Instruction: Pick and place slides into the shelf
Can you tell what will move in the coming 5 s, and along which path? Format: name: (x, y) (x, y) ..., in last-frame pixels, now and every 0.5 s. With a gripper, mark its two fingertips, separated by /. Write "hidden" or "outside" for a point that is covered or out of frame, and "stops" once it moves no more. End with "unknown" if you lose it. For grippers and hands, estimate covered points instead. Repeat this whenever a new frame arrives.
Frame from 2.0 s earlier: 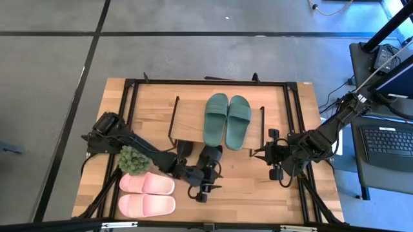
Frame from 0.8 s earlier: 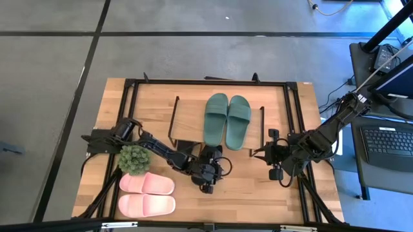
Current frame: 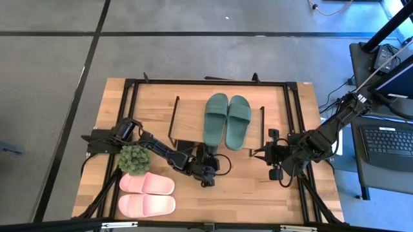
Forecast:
black slide: (207, 152) (206, 150) (205, 149) (204, 150) (202, 154) (201, 156) (202, 152) (204, 141) (204, 138) stops
robot's left gripper: (218, 160)/(219, 166) (217, 158)/(218, 164) (215, 158)/(216, 165) (217, 159)/(217, 166) (203, 196)/(200, 203) (196, 185)/(195, 192) (197, 180)/(196, 186) (202, 165)/(202, 172) (200, 161)/(200, 168) (194, 175)/(194, 183) (173, 187)/(176, 194)

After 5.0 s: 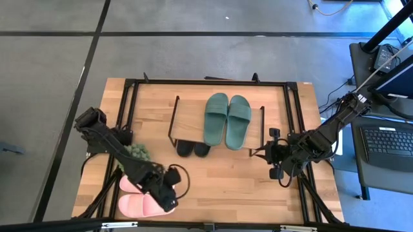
pink slide: (147, 184) (147, 184) (147, 184) (147, 184) (147, 184) (147, 184) (146, 184) (152, 185) (171, 184) (211, 182) (226, 175)
robot's left gripper: (173, 187)/(176, 194) (154, 184)/(159, 189) (143, 187)/(149, 191) (137, 183)/(144, 187) (139, 182)/(145, 185) (141, 180)/(147, 184) (138, 180)/(140, 182) (139, 179)/(139, 179) (169, 173)/(169, 173) (213, 169)/(213, 169) (228, 163)/(228, 163)

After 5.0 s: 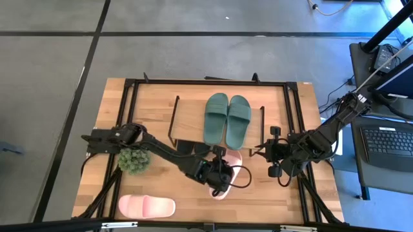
pink slide: (226, 175) (226, 173) (228, 172) (229, 172) (229, 172) (230, 171) (235, 160) (239, 148) stops
robot's left gripper: (228, 163)/(228, 163) (228, 162)/(228, 165) (228, 163)/(227, 168) (214, 196)/(212, 202) (222, 205)/(219, 212) (220, 197)/(218, 204) (224, 182)/(223, 188) (231, 169)/(231, 175) (233, 168)/(233, 174) (230, 173)/(229, 179) (232, 168)/(231, 174)

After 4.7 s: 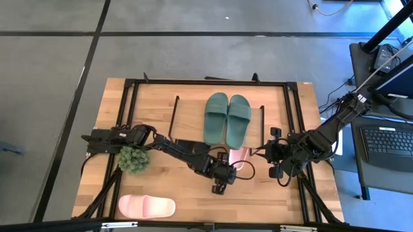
pink slide: (239, 148) (240, 144) (241, 142) (241, 142) (241, 142) (241, 142) (241, 142) (241, 142) (241, 142) (241, 140) (241, 136)
robot's left gripper: (230, 171)/(229, 177) (235, 166)/(235, 172) (237, 159)/(238, 165) (232, 177)/(231, 184) (225, 182)/(223, 188) (205, 171)/(202, 178) (188, 168)/(184, 175) (185, 161)/(182, 168) (172, 145)/(170, 152) stops
robot's right gripper: (256, 154)/(256, 150) (256, 154)/(257, 150) (257, 154)/(257, 150) (257, 154)/(257, 150) (251, 174)/(251, 170) (242, 185)/(242, 182) (237, 177)/(237, 173) (239, 174)/(239, 171) (239, 172)/(240, 168) (239, 171)/(240, 168) (240, 165)/(240, 161)

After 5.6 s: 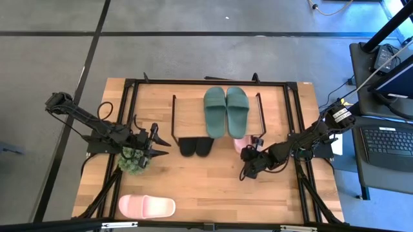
robot's left gripper: (171, 146)/(169, 152) (171, 146)/(169, 152) (168, 155)/(165, 162) (174, 188)/(169, 194) (176, 201)/(179, 205) (149, 206)/(155, 208) (144, 208)/(151, 210) (144, 205)/(151, 206) (139, 207)/(145, 208) stops
robot's right gripper: (243, 157)/(244, 154) (245, 155)/(246, 152) (242, 162)/(242, 159) (252, 155)/(252, 151) stops

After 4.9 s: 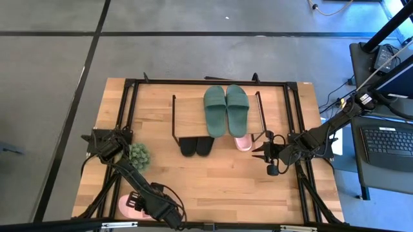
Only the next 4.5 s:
pink slide: (146, 206) (146, 205) (143, 205) (141, 205) (147, 211) (169, 204) (198, 185) (221, 170) stops
robot's left gripper: (140, 207)/(147, 209) (136, 205)/(142, 207) (133, 204)/(139, 205) (129, 200)/(132, 202) (132, 204)/(132, 204) (169, 193)/(169, 193) (211, 165)/(211, 165) (220, 155)/(220, 155) (220, 157)/(220, 159) (220, 158)/(221, 164)

